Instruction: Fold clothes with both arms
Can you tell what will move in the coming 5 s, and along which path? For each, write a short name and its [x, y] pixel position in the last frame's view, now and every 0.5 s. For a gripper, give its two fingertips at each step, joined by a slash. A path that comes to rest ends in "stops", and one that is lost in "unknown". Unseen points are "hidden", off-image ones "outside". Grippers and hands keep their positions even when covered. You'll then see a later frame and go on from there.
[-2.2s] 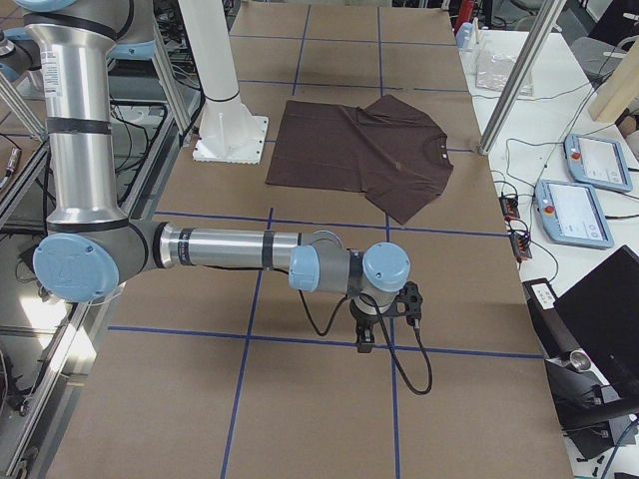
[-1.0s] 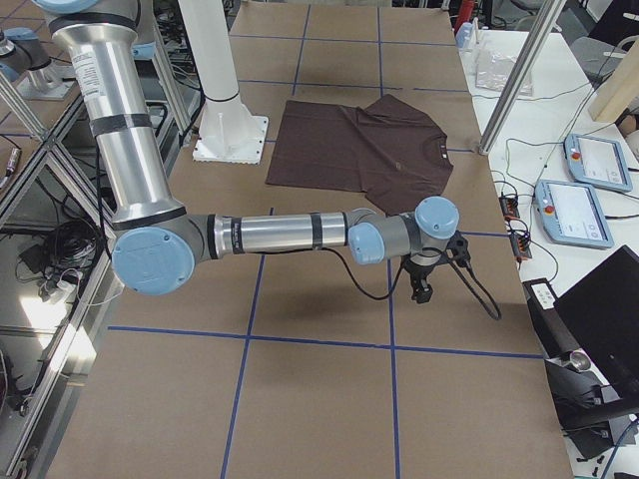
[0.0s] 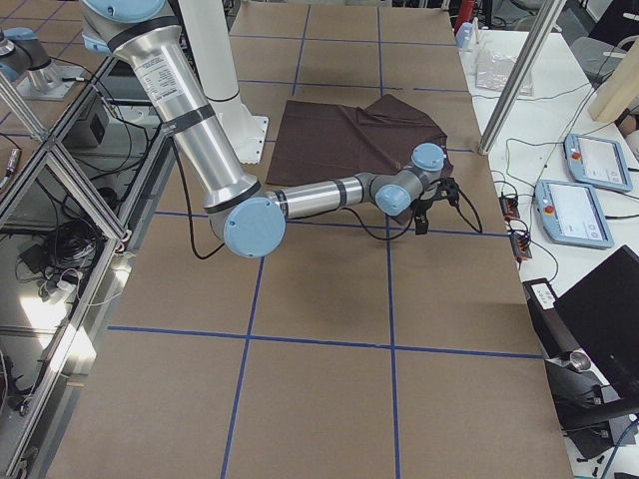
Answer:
robot's left gripper: outside/[382, 2] outside/[382, 2] outside/[382, 3] outside/[382, 3] outside/[383, 3] outside/[384, 2] outside/[384, 2] outside/[385, 2] outside/[392, 7] [400, 37]/[398, 46] [389, 73]/[392, 83]
robot's right gripper: [413, 210]/[418, 233] [406, 203]/[409, 224] [404, 207]/[406, 228] [404, 212]/[405, 227] [404, 214]/[404, 218] [406, 203]/[406, 203] [414, 165]/[414, 165] [409, 147]/[409, 147] [409, 143]/[411, 153] [408, 149]/[409, 168] [402, 165]/[405, 185]

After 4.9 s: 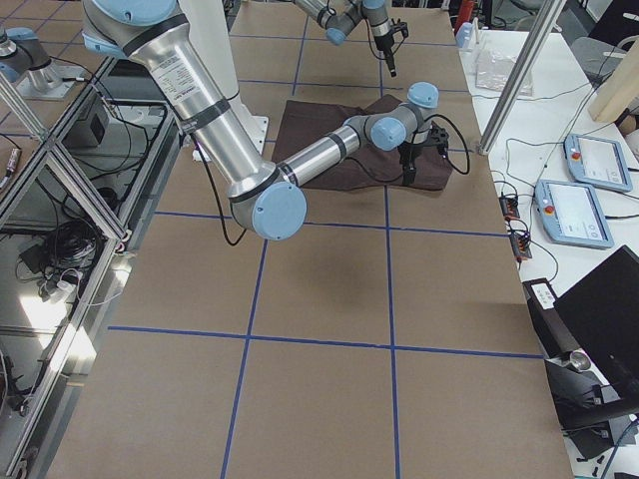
robot's left gripper: [391, 68]/[393, 77] [389, 85]/[392, 95] [389, 90]/[391, 100] [388, 92]/[390, 102] [388, 95]/[389, 102] [389, 97]/[389, 100] [389, 98]/[389, 98] [395, 91]/[395, 91] [399, 90]/[399, 90] [391, 113]/[391, 114] [386, 133]/[386, 133]

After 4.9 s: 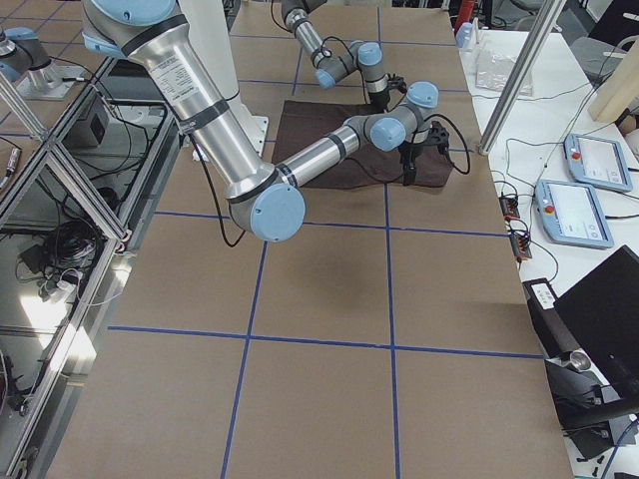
robot's left gripper: [386, 132]/[386, 132] [385, 130]/[387, 135] [372, 109]/[374, 121] [360, 86]/[358, 97] [359, 83]/[357, 95] [358, 82]/[356, 93] [358, 82]/[356, 93] [358, 82]/[356, 93] [358, 81]/[357, 92] [354, 79]/[354, 90] [324, 81]/[328, 89]
robot's right gripper: [402, 164]/[405, 184] [402, 164]/[405, 184] [381, 165]/[381, 186] [322, 164]/[316, 184] [283, 167]/[275, 185] [277, 174]/[269, 190] [276, 175]/[270, 188] [274, 177]/[269, 189] [271, 181]/[271, 182] [272, 179]/[272, 179] [272, 172]/[272, 172]

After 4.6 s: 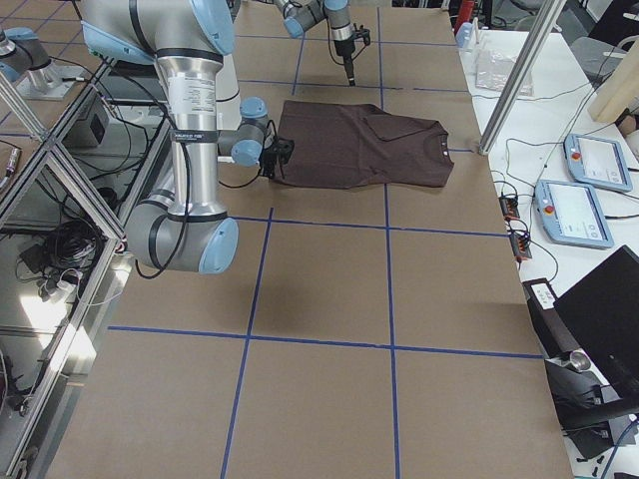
robot's left gripper: [349, 77]/[350, 87] [315, 84]/[320, 93] [289, 95]/[294, 105] [285, 96]/[289, 106] [285, 96]/[289, 106] [285, 97]/[288, 106] [285, 100]/[288, 105] [285, 100]/[288, 105] [286, 102]/[287, 104] [286, 103]/[287, 103] [285, 97]/[289, 105]
robot's right gripper: [272, 177]/[272, 177] [273, 171]/[272, 172] [273, 168]/[273, 168] [274, 167]/[273, 167] [274, 166]/[274, 167] [276, 166]/[275, 166] stops

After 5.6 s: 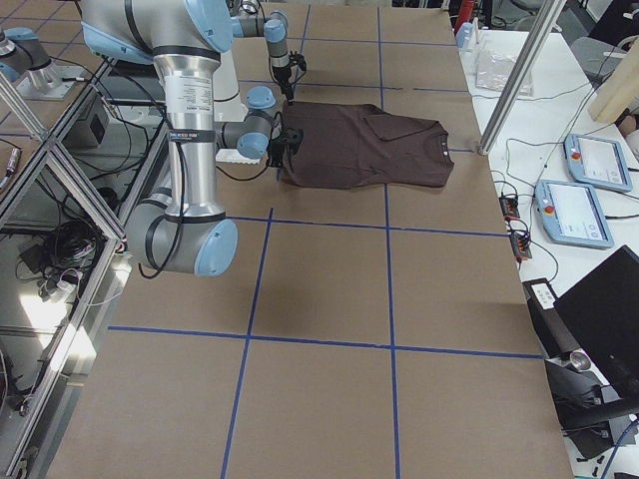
robot's left gripper: [283, 95]/[289, 106] [283, 96]/[289, 107] [283, 98]/[289, 107] [286, 103]/[287, 105] [286, 103]/[286, 103] [283, 93]/[283, 93] [270, 77]/[270, 77] [276, 75]/[276, 76] [314, 75]/[314, 75] [343, 82]/[343, 82] [374, 86]/[374, 86]
robot's right gripper: [280, 166]/[280, 167] [280, 166]/[280, 167] [280, 166]/[280, 167] [280, 166]/[280, 167] [280, 166]/[280, 167] [274, 163]/[274, 164] [257, 152]/[257, 153] [274, 150]/[274, 151] [324, 152]/[323, 153] [359, 167]/[359, 168] [383, 172]/[383, 172]

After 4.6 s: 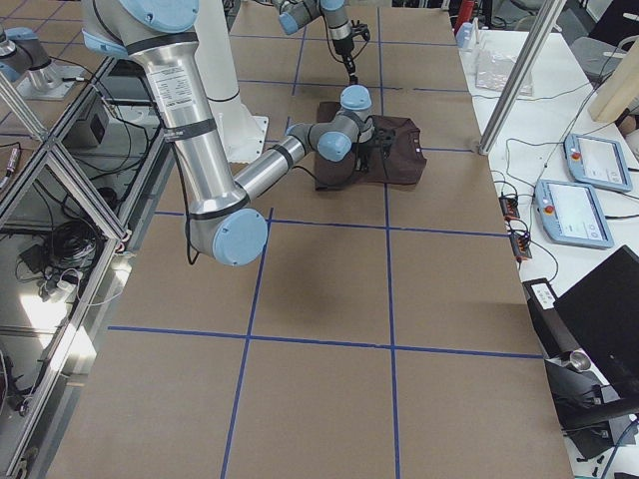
dark brown T-shirt: [366, 146] [371, 146] [375, 146] [375, 147] [375, 148] [375, 148] [375, 148] [375, 148] [375, 148] [363, 152] [327, 166]
robot's left gripper: [351, 82]/[351, 82] [378, 88]/[378, 89] [388, 96]/[388, 96] [390, 98]/[390, 98] [391, 98]/[392, 99] [394, 89]/[400, 97] stops
robot's right gripper: [365, 170]/[365, 171] [388, 171]/[387, 171] [397, 174]/[397, 175] [404, 173]/[404, 173] [408, 172]/[407, 173] [405, 160]/[399, 174] [359, 170]/[353, 190] [340, 176]/[334, 193] [336, 183]/[335, 186] [319, 186]/[319, 186] [257, 184]/[257, 184]

